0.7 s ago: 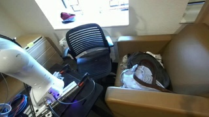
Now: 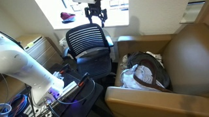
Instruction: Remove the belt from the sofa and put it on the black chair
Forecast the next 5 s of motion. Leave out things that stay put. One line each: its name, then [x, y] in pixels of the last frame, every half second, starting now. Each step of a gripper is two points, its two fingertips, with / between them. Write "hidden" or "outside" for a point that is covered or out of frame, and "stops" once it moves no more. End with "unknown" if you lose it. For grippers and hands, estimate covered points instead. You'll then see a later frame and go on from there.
brown leather belt: [150, 78] [150, 78] [150, 78] [150, 78] [150, 78] [150, 78] [150, 78] [150, 78] [150, 78] [151, 74] [152, 70]
robot gripper: [91, 24]/[103, 27] [99, 35]/[110, 37] [109, 43]/[120, 45] [120, 50]/[131, 52] [127, 57]/[137, 58] [131, 63]/[141, 65] [132, 68]/[143, 69] [133, 72]/[145, 73] [130, 73]/[141, 75] [132, 66]/[140, 68] [136, 58]/[141, 59]

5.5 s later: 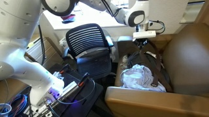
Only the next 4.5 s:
brown leather belt: [154, 66] [142, 53] [131, 40] [121, 32] [116, 37] [99, 43] [88, 45] [92, 44] [93, 51] [92, 58]
robot gripper: [140, 49]/[141, 49] [128, 35]/[129, 35] [115, 20]/[116, 20] [104, 13]/[105, 12] [96, 20]/[98, 19] [81, 28]/[83, 27] [72, 33]/[73, 32] [75, 32]/[76, 31] [78, 33]/[82, 30] [79, 37]/[86, 33]

